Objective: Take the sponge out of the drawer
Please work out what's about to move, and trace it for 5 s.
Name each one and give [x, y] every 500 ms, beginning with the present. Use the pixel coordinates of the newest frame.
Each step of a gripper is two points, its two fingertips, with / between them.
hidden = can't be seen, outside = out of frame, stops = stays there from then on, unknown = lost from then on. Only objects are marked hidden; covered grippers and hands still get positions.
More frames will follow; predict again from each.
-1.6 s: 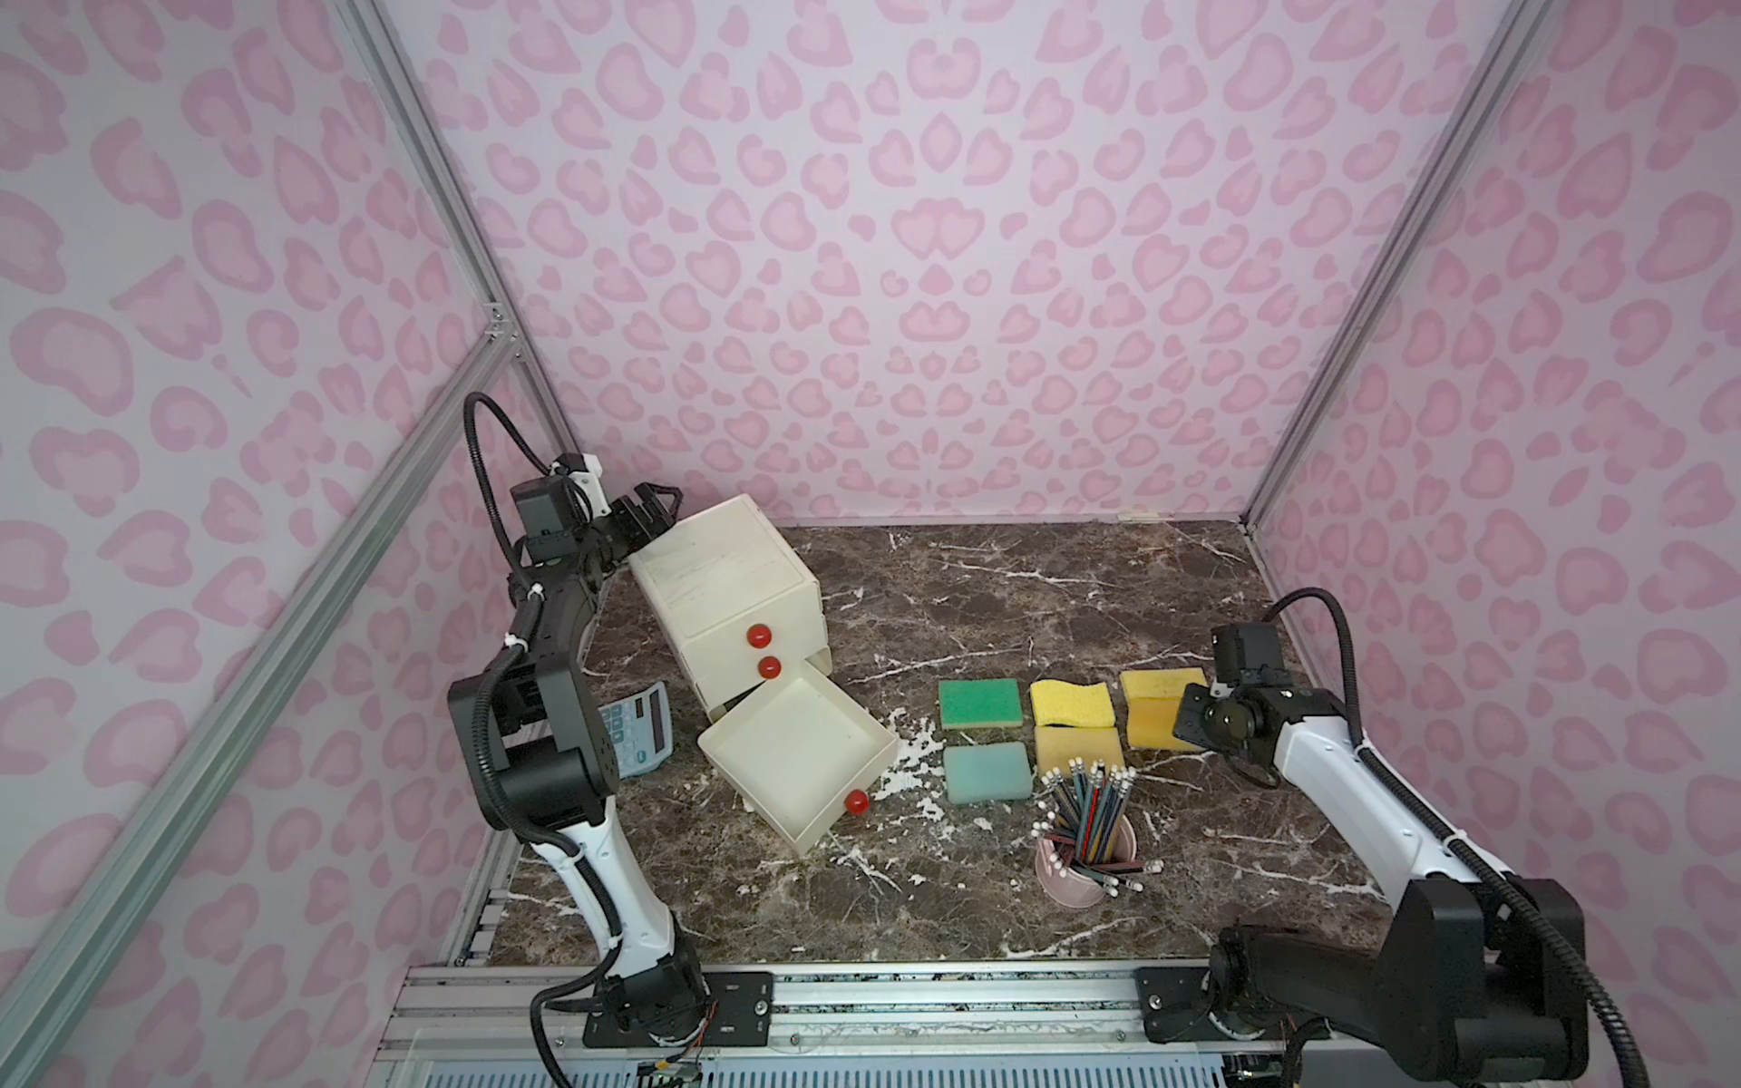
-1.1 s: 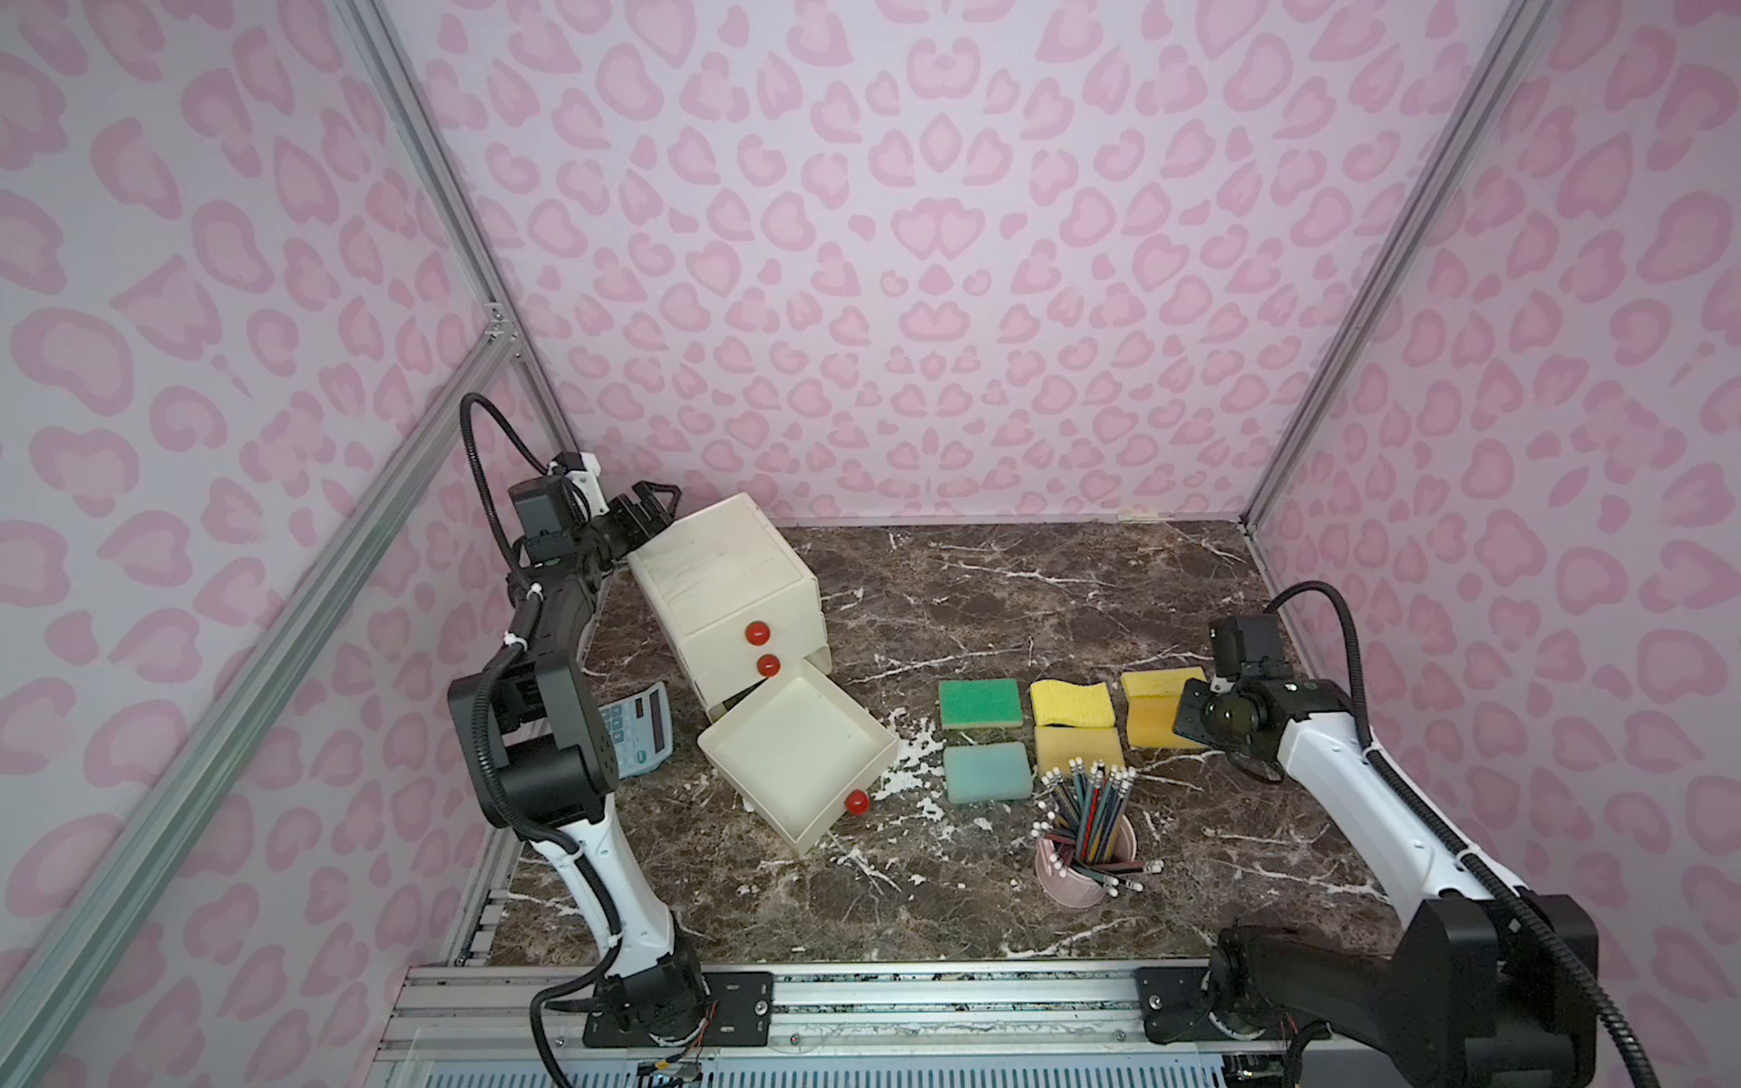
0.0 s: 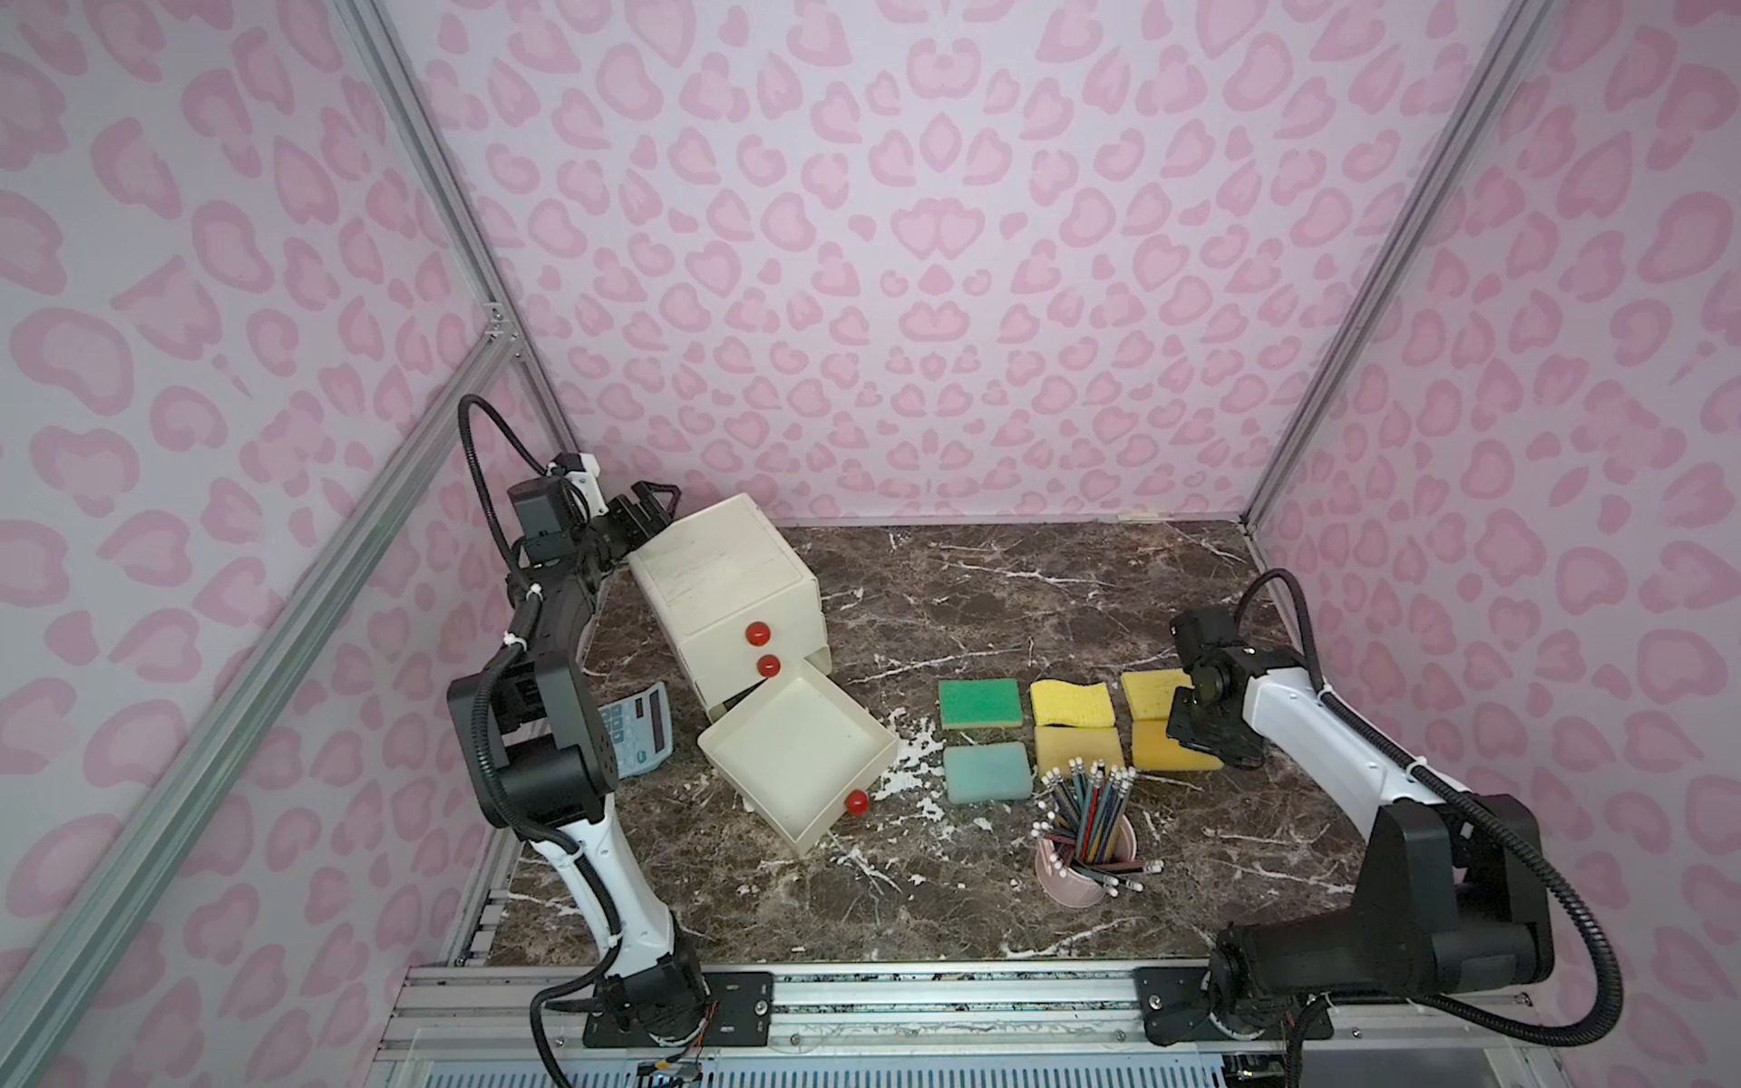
robot's right gripper: [1201, 740]/[1222, 746] [1197, 728]/[1242, 737] [1188, 724]/[1267, 738] [1156, 714]/[1233, 726] [1145, 739]/[1218, 746] [1151, 740]/[1224, 747] [1104, 646]/[1183, 651] [919, 623]/[979, 605] [851, 693]/[880, 671] [848, 722]/[865, 707] [858, 718]/[859, 718]

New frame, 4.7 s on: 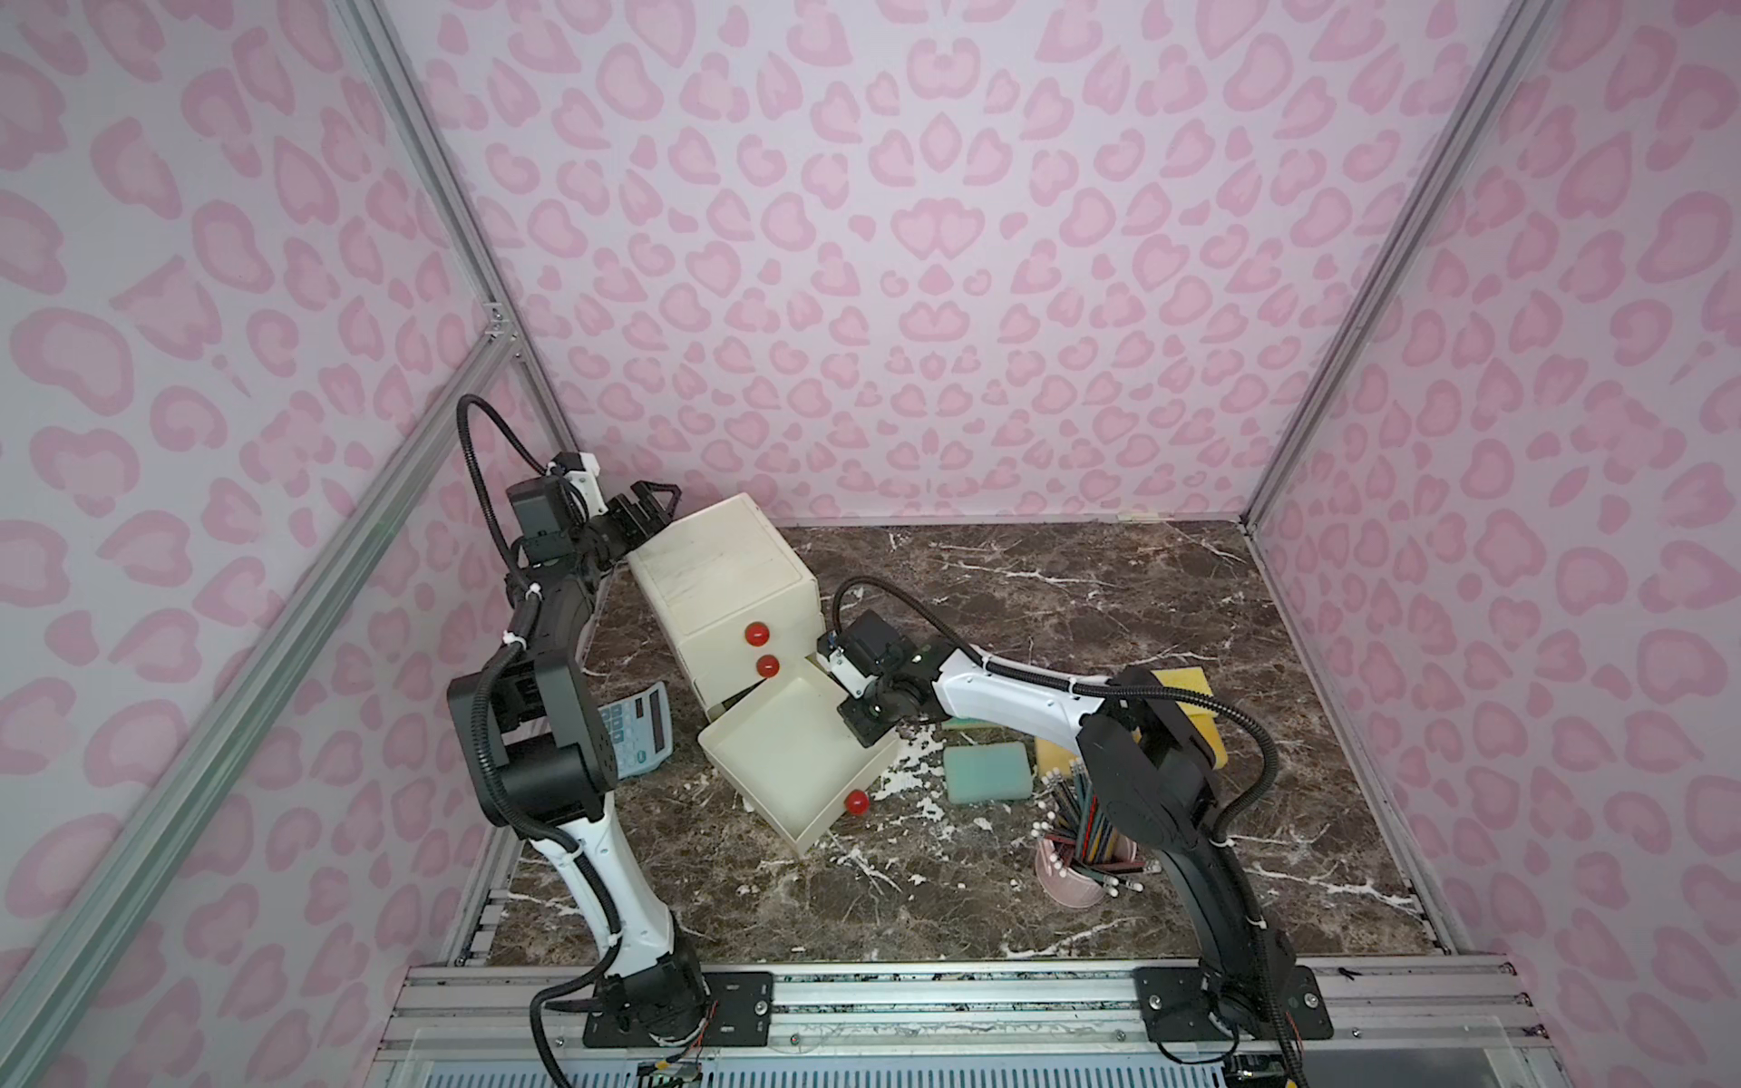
cream drawer with red knob: [797, 753] [802, 753] [802, 746] [805, 739] [807, 731] [800, 723] [801, 714] [796, 705] [792, 695] [792, 694] [772, 671]
robot's right gripper: [857, 717]/[858, 717] [864, 722]/[865, 721] [866, 716]/[867, 716] [869, 713]/[870, 712] [871, 706]/[872, 705] [865, 699]/[865, 699] [859, 685]/[860, 685] [843, 663]/[843, 662] [838, 648]/[894, 615] [886, 706]/[942, 670] [872, 699]/[925, 666]

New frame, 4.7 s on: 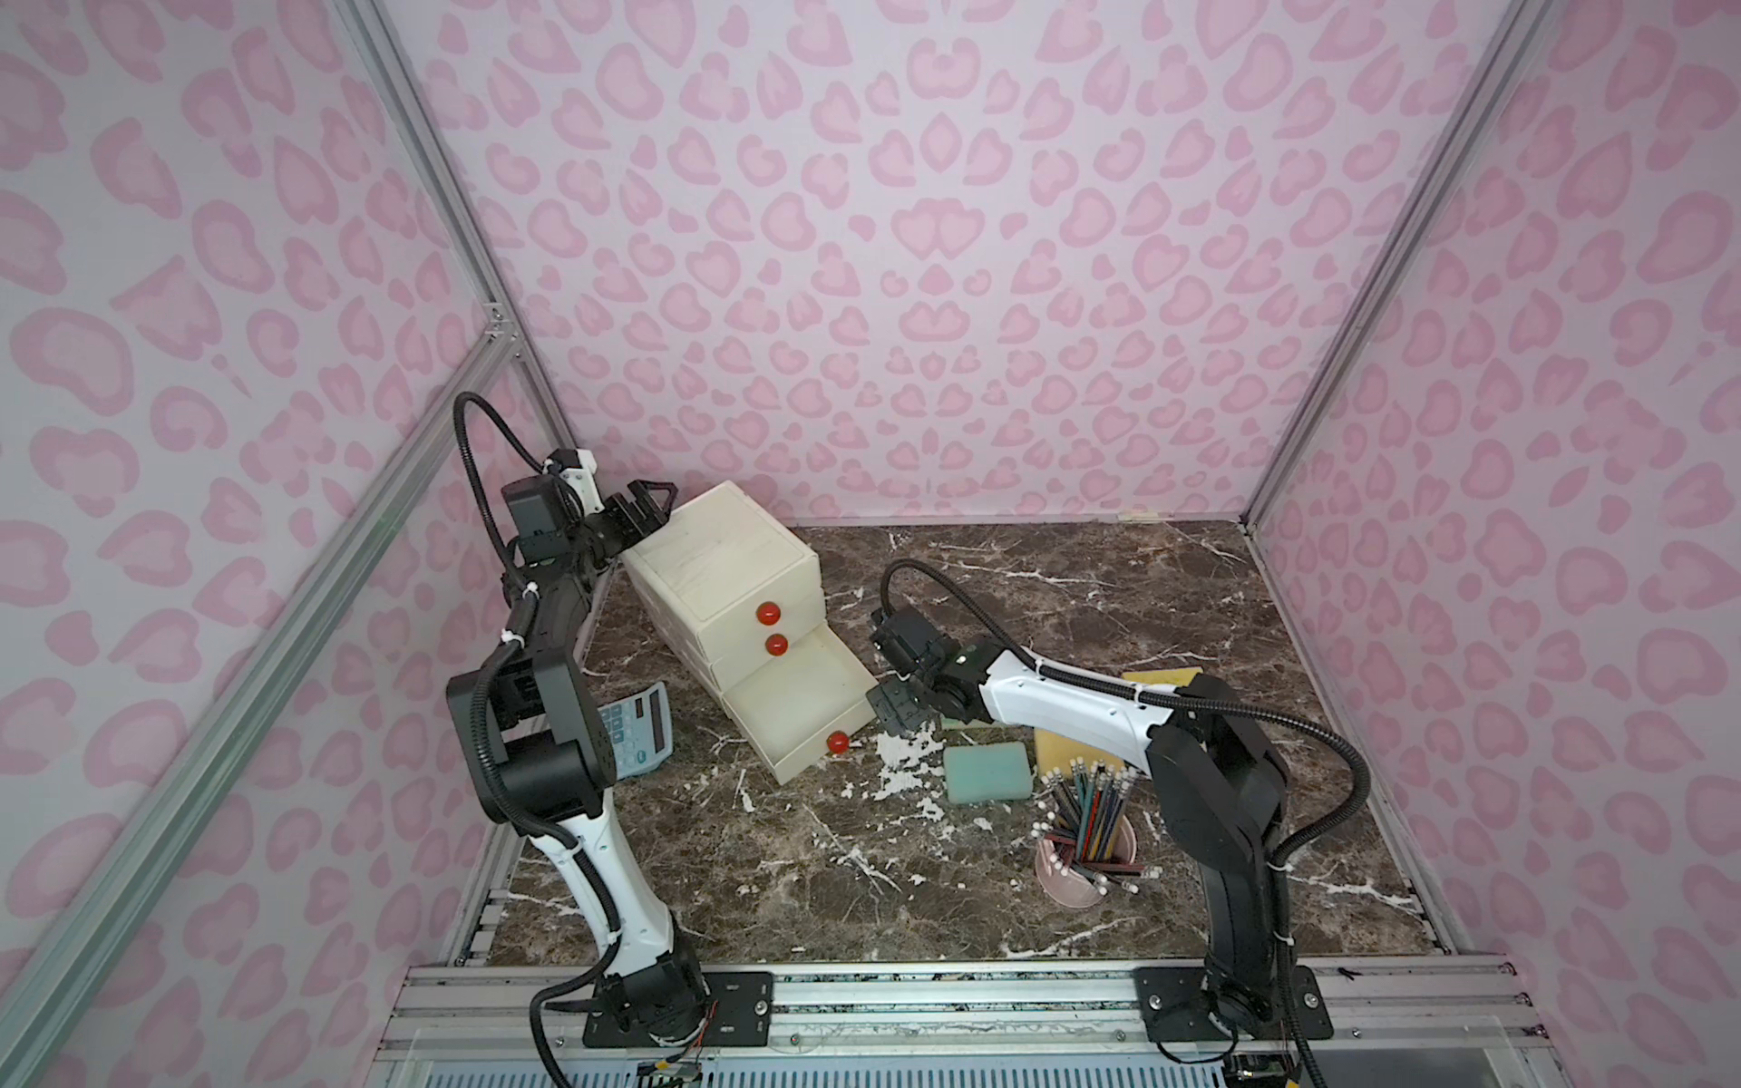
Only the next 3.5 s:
cream drawer with red knob: [792, 694] [762, 660] [740, 642] [748, 646] [749, 645] [742, 622] [737, 604] [737, 604]
cream drawer cabinet: [726, 593] [729, 593] [730, 593] [736, 603] [733, 604] [726, 579] [721, 558] [721, 558]
robot's left gripper: [639, 515]/[677, 490] [644, 513]/[682, 489] [646, 512]/[684, 490] [643, 539]/[700, 520] [673, 612]/[746, 608] [693, 651]/[759, 651] [688, 672]/[753, 671] [695, 668]/[759, 669]
robot's right gripper: [885, 705]/[940, 669] [851, 672]/[904, 643] [820, 653]/[872, 626] [972, 585]/[1041, 572] [1223, 643]/[1296, 675] [1200, 673]/[1272, 698] [1157, 665]/[1230, 674] [1169, 657]/[1242, 672]

